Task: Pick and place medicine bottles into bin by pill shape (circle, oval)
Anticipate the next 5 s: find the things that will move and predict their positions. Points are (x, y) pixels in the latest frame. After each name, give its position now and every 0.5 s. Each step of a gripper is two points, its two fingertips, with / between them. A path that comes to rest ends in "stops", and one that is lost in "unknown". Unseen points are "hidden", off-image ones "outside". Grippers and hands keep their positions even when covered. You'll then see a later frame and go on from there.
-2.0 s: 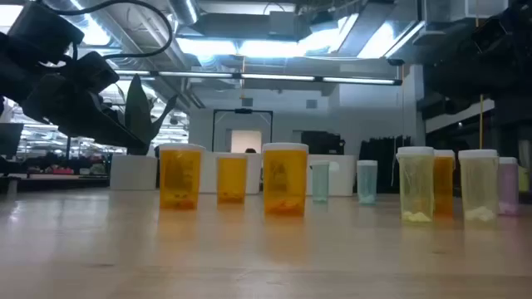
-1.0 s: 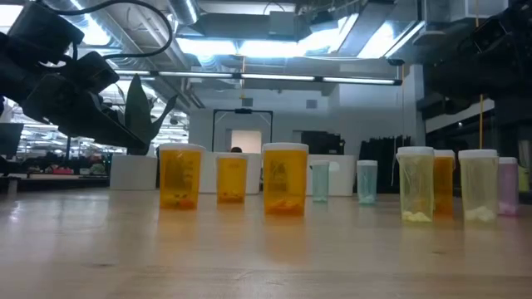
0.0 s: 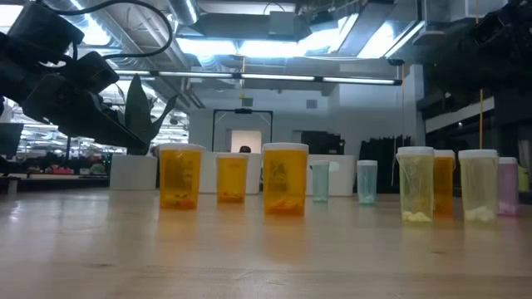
pink pill bottle: (504, 186) (504, 186) (504, 186) (504, 186) (504, 186) (504, 186) (504, 186) (504, 186) (495, 182) (484, 177) (439, 138)
robot's left gripper: (144, 147)/(134, 142) (144, 147)/(134, 142) (149, 140)/(141, 135) (159, 120)/(152, 111) stops
robot's right gripper: (441, 61)/(425, 75) (442, 28)/(424, 46) (444, 29)/(426, 47) (464, 5)/(447, 28) (488, 45)/(474, 63) outside/(530, 111) outside outside/(515, 192) (519, 180)/(493, 182) (502, 178)/(480, 180) (433, 130)/(428, 129)

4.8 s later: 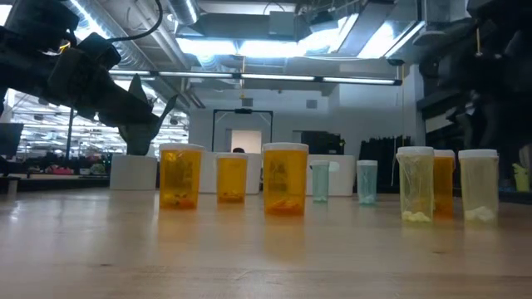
pink pill bottle: (477, 174) (383, 86) hidden hidden hidden hidden hidden hidden hidden hidden hidden
robot's right gripper: (476, 172)/(465, 171) (367, 64)/(368, 63) (322, 103)/(324, 103) (300, 146)/(303, 147) (297, 170)/(301, 170) (297, 163)/(304, 163) (328, 133)/(332, 136) (396, 113)/(397, 116) (441, 149)/(435, 151) (402, 160)/(395, 161) (373, 176)/(366, 176)

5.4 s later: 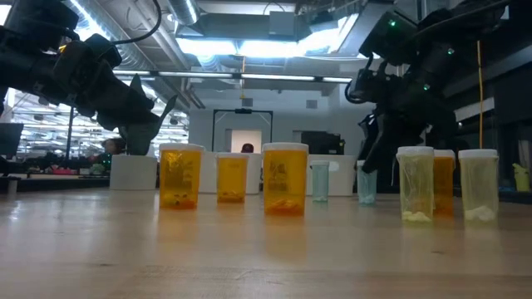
teal pill bottle: (367, 182) (340, 134) (328, 131) (321, 165) hidden hidden hidden hidden hidden hidden hidden
robot's right gripper: (364, 172)/(357, 172) (335, 124)/(333, 124) (324, 125)/(327, 124) (314, 162)/(318, 162) (311, 171)/(315, 170) (313, 168)/(319, 166) (317, 124)/(320, 130) (354, 138)/(346, 145) (345, 162)/(338, 165) (336, 165)/(330, 167) (324, 175)/(317, 175)

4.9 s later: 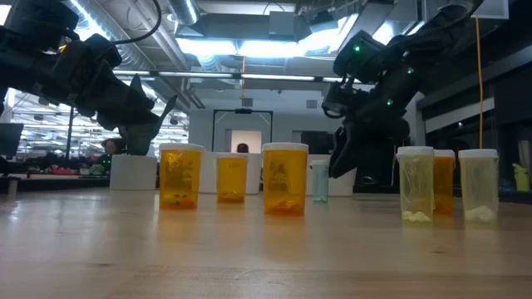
teal pill bottle: (320, 181) (319, 178) (308, 157) (307, 125) (315, 164) (313, 173) (313, 173) hidden hidden hidden hidden
robot's right gripper: (331, 176)/(325, 177) (318, 172)/(312, 173) (299, 140)/(298, 143) (303, 120)/(307, 120) (307, 164)/(310, 164) (305, 165)/(309, 165) (305, 166)/(311, 165) (303, 137)/(310, 139) (357, 65)/(355, 80) (496, 47)/(483, 66) outside

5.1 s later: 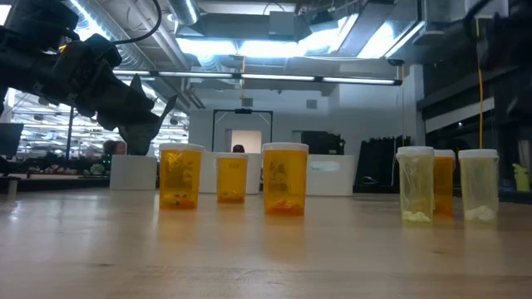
pale yellow pill bottle: (480, 186) (480, 186) (480, 186) (475, 186) (466, 157) (446, 134) (384, 139) (322, 145) (318, 167) (316, 173) hidden
robot's right gripper: outside outside/(520, 180) outside/(496, 189) (486, 180)/(444, 183) (478, 178)/(447, 180) (431, 103)/(417, 106) (327, 82)/(328, 81) (317, 139)/(320, 139) (316, 164)/(320, 164) (313, 166)/(317, 166) (313, 162)/(318, 162)

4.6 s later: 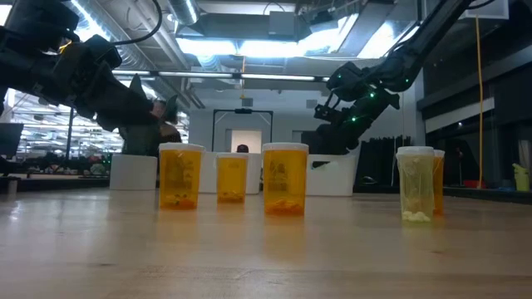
amber pill bottle: (426, 184) (426, 184) (426, 184) (426, 184) (426, 184) (424, 184) (417, 183) (412, 183) (408, 183) stops
robot's right gripper: (313, 167)/(318, 166) (312, 155)/(317, 155) (334, 88)/(334, 99) (451, 55)/(433, 81) (522, 134)/(479, 146) (456, 174)/(431, 175) (434, 171)/(410, 172) (431, 172)/(407, 174) (438, 165)/(396, 169) (428, 170)/(382, 172) (419, 170)/(387, 171)

